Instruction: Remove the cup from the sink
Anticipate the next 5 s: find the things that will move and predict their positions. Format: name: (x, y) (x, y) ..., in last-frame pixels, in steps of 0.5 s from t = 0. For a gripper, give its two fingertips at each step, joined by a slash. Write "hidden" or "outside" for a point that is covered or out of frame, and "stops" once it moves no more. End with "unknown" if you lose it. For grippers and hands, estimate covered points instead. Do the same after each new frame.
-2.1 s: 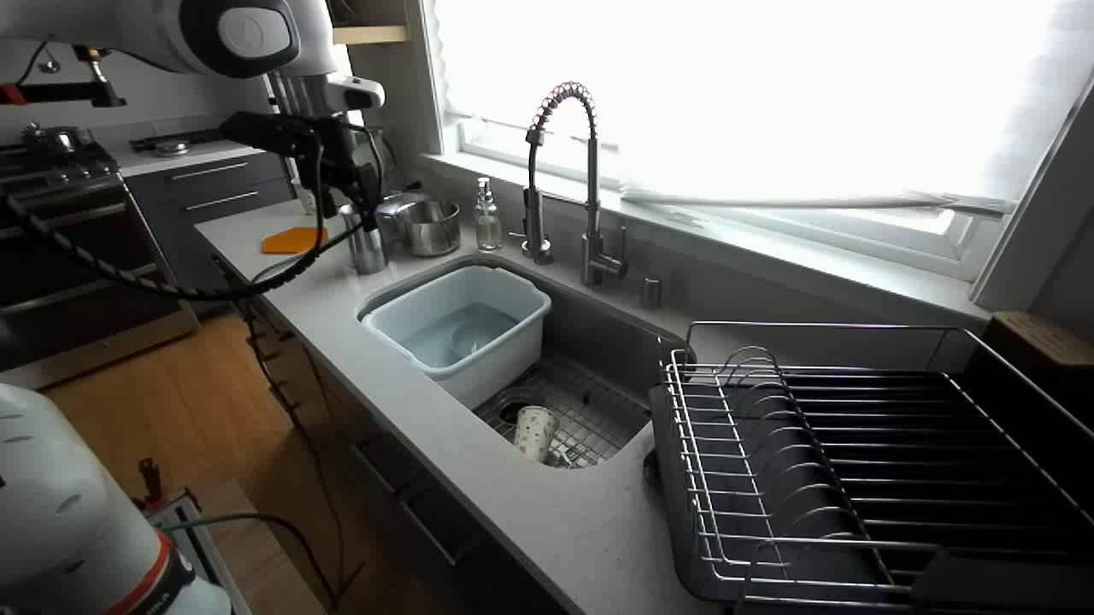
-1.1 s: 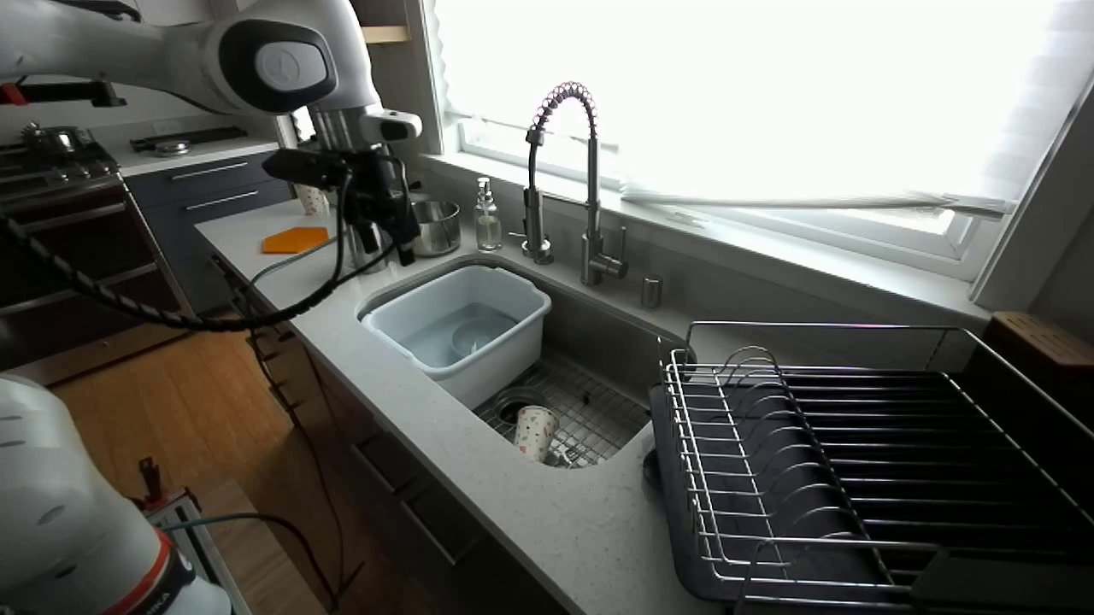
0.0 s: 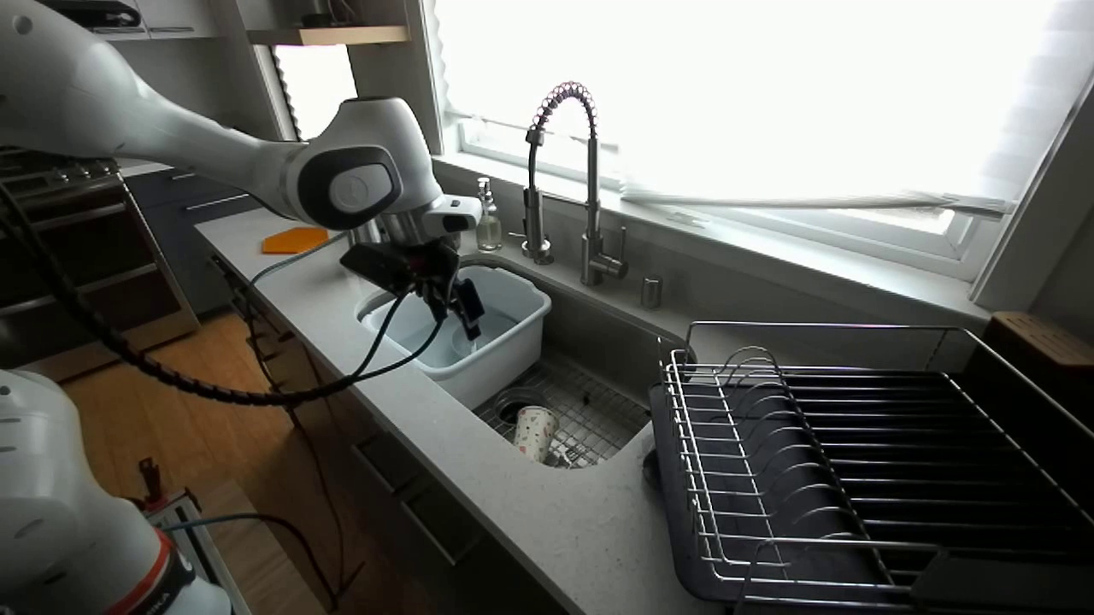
gripper: (474, 337)/(443, 321) (501, 375)/(471, 354) (534, 408)/(504, 385) (548, 421)/(521, 396) (558, 425)/(533, 400) (564, 426)/(540, 402) (563, 425)/(540, 402) (559, 432)/(536, 411) (552, 434)/(543, 425) (553, 432)/(553, 432) (575, 392)/(574, 391)

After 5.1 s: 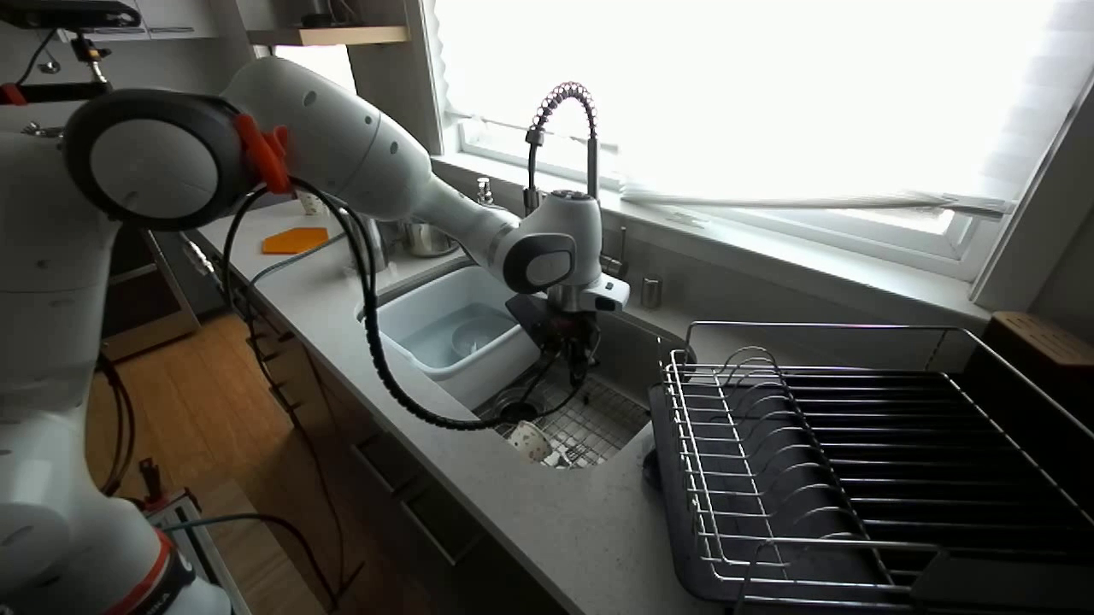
gripper: (576, 386)/(576, 385) (569, 394)/(560, 383) (558, 411)/(538, 386) (559, 411)/(538, 386) (557, 418)/(535, 390) (556, 442)/(534, 412) (560, 444)/(539, 415) (551, 449)/(529, 420) (553, 453)/(531, 425) (556, 456)/(533, 428) (544, 460)/(529, 439)

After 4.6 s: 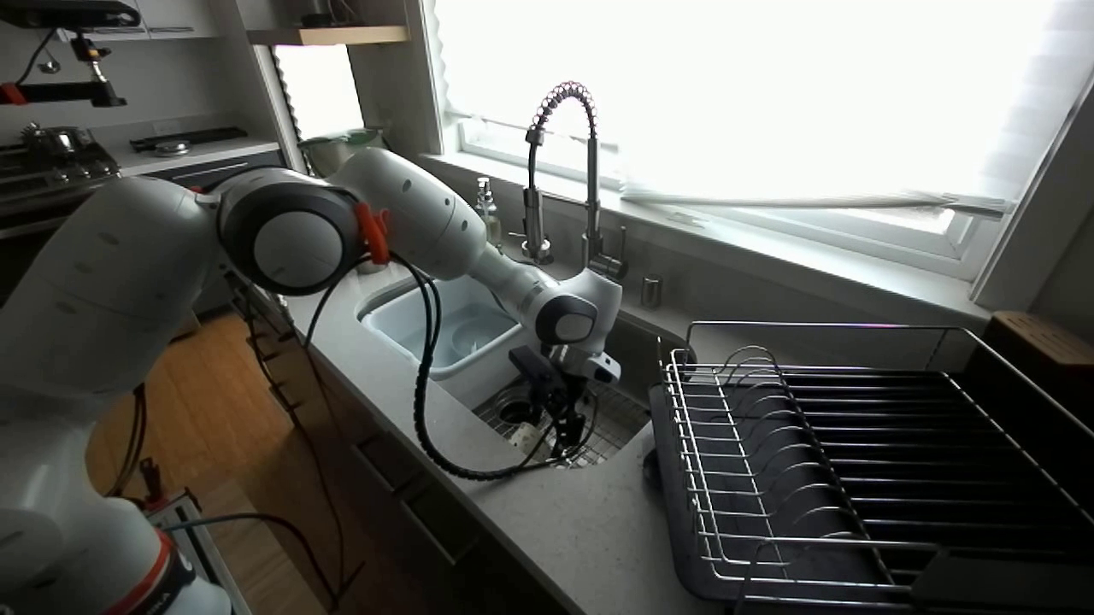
patterned paper cup: (532, 444) (531, 444) (528, 437) (537, 403) (545, 369) (541, 367) (551, 367) (566, 359) (573, 367) (573, 400) (571, 440)
gripper: (555, 457)/(532, 429) (542, 459)/(529, 442) (540, 450)/(539, 448) (565, 411)/(564, 410) (563, 357)/(562, 356) (555, 355)/(554, 354) (564, 355)/(563, 354) (583, 345)/(582, 344) (583, 347)/(583, 346) (574, 390)/(574, 388) (565, 444)/(567, 441)

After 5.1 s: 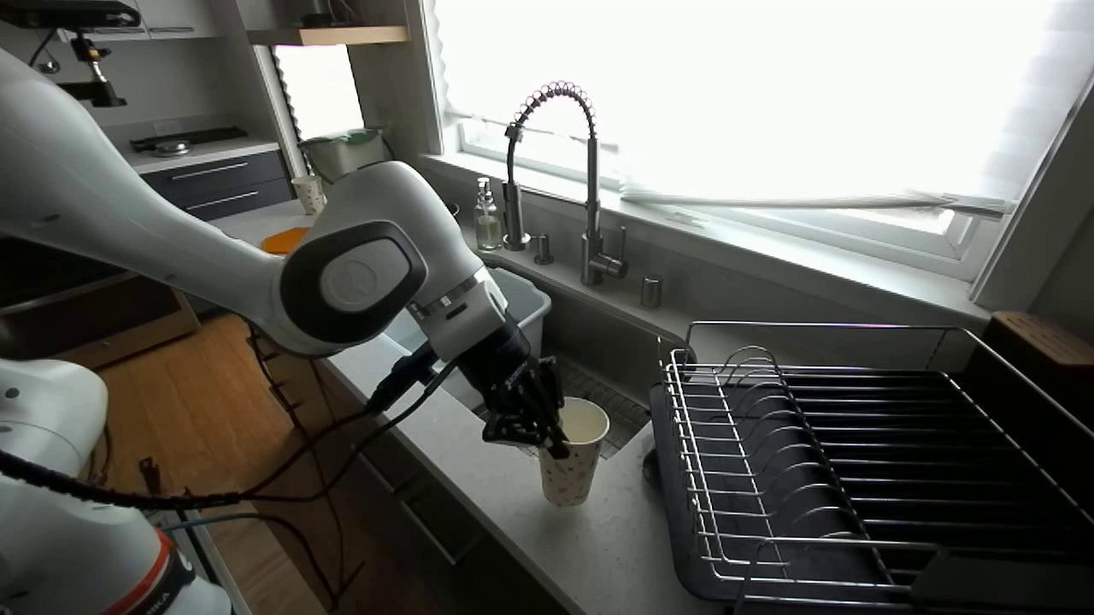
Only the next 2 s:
gripper: (564, 454)/(565, 451) (561, 466)/(570, 451) (551, 463)/(580, 416) (537, 416)/(564, 366) (518, 370)/(528, 336)

